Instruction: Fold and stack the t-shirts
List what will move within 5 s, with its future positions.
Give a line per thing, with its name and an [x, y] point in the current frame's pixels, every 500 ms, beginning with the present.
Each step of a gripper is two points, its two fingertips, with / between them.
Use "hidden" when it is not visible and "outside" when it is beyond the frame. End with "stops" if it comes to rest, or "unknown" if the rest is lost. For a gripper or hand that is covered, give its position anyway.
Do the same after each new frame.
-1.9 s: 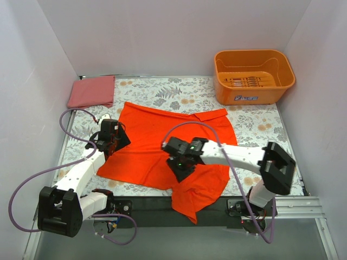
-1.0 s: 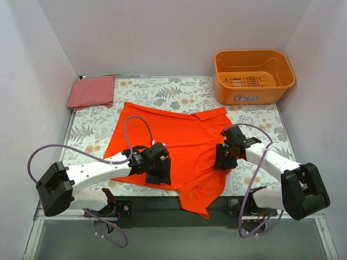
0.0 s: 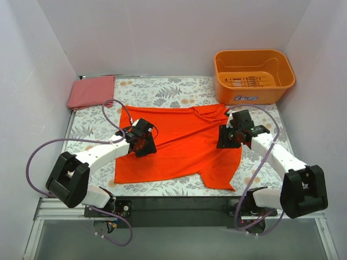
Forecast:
robot's left gripper: [146, 154]/[154, 152] [131, 141]/[139, 138] [128, 142]/[136, 139] [128, 142]/[137, 139] [129, 143]/[138, 140] [128, 143]/[137, 140] [124, 143]/[133, 140] [123, 143]/[132, 140] [123, 144]/[132, 140] [122, 145]/[131, 141] [119, 149]/[129, 143]
robot's right gripper: [217, 147]/[224, 147] [205, 183]/[211, 181] [205, 187]/[208, 185] [195, 180]/[195, 180] [206, 170]/[212, 168] [222, 174]/[228, 174] [228, 176]/[237, 176] [214, 171]/[220, 170] [205, 186]/[209, 185] [208, 190]/[214, 188] [228, 154]/[236, 155]

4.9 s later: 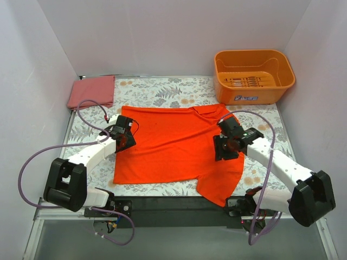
orange t-shirt: [181, 147] [181, 147] [181, 147] [181, 148] [182, 148] [182, 150] [183, 151] [184, 156] [184, 161] [184, 165] [184, 165]
robot's left gripper: [120, 148]/[130, 144] [118, 150]/[128, 144] [119, 151]/[128, 146] [119, 151]/[128, 145] [126, 131]/[134, 126] [128, 126]/[135, 121] [126, 132]/[133, 127] [122, 155]/[129, 149] [121, 149]/[131, 141] [124, 142]/[135, 135] [124, 141]/[135, 134]
robot's right gripper: [216, 160]/[224, 159] [231, 153]/[237, 155] [234, 154]/[240, 156] [239, 154]/[244, 158] [229, 127]/[232, 129] [223, 126]/[226, 128] [227, 130]/[230, 133] [229, 150]/[232, 152] [220, 133]/[227, 135] [205, 124]/[212, 130] [205, 124]/[211, 131]

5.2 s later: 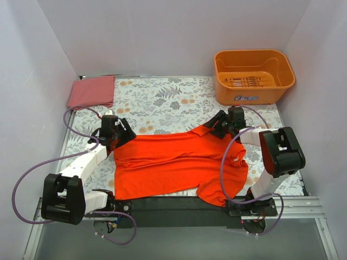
robot's left gripper: [124, 141]/[135, 134] [125, 141]/[135, 134] [125, 141]/[136, 135] [125, 141]/[136, 135] [125, 142]/[136, 135] [126, 142]/[136, 135] [126, 142]/[137, 136] [127, 142]/[137, 136] [127, 142]/[137, 136] [127, 142]/[137, 136] [119, 144]/[129, 137]
robot's right gripper: [204, 125]/[210, 132] [201, 121]/[207, 128] [194, 107]/[199, 113] [194, 113]/[199, 117] [196, 115]/[203, 119] [190, 118]/[197, 122] [185, 109]/[193, 112] [188, 115]/[195, 118] [181, 114]/[188, 117] [178, 112]/[185, 113] [204, 110]/[211, 110]

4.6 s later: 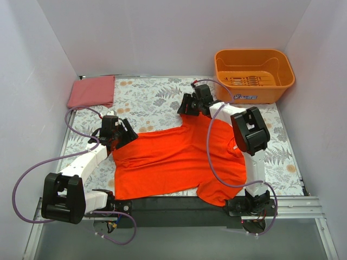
robot's left gripper: [127, 142]/[137, 136] [118, 144]/[127, 137] [111, 146]/[120, 138] [111, 145]/[120, 138] [111, 145]/[120, 138] [111, 145]/[120, 138] [111, 145]/[120, 138] [109, 144]/[116, 137] [110, 140]/[116, 135] [113, 138]/[116, 136] [116, 134]/[117, 134]
robot's right gripper: [178, 112]/[185, 113] [206, 111]/[213, 111] [219, 120]/[224, 119] [218, 121]/[223, 120] [218, 118]/[223, 116] [217, 118]/[222, 117] [220, 118]/[220, 118] [221, 119]/[221, 119] [222, 120]/[222, 120] [222, 121]/[222, 121] [222, 115]/[222, 115]

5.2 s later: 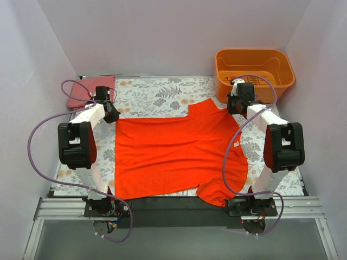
orange t-shirt: [183, 154] [184, 153] [184, 152] [183, 151] [183, 152] [184, 156] [185, 159] stops
robot's left gripper: [116, 120]/[117, 119] [118, 117]/[119, 116] [117, 114]/[118, 113] [116, 112]/[117, 112] [113, 113]/[114, 112] [113, 126]/[114, 125] [114, 134]/[115, 133] [115, 139]/[116, 138] [115, 148]/[119, 143] [113, 136]/[122, 129] [121, 144]/[132, 139]
robot's right gripper: [229, 110]/[229, 110] [234, 107]/[234, 107] [234, 107]/[234, 107] [233, 106]/[233, 106] [234, 111]/[234, 111] [236, 117]/[236, 117] [238, 126]/[238, 126] [239, 128]/[239, 128] [236, 135]/[239, 135] [225, 116]/[231, 116] [207, 121]/[213, 120]

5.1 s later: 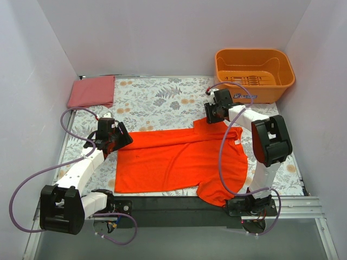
robot's right gripper: [207, 122]/[212, 120] [206, 122]/[209, 121] [208, 123]/[208, 123] [211, 127]/[211, 127] [212, 144]/[212, 144] [212, 153]/[212, 153] [210, 144]/[216, 142] [211, 138]/[216, 136] [213, 140]/[214, 140] [220, 146]/[220, 146] [223, 163]/[223, 163]

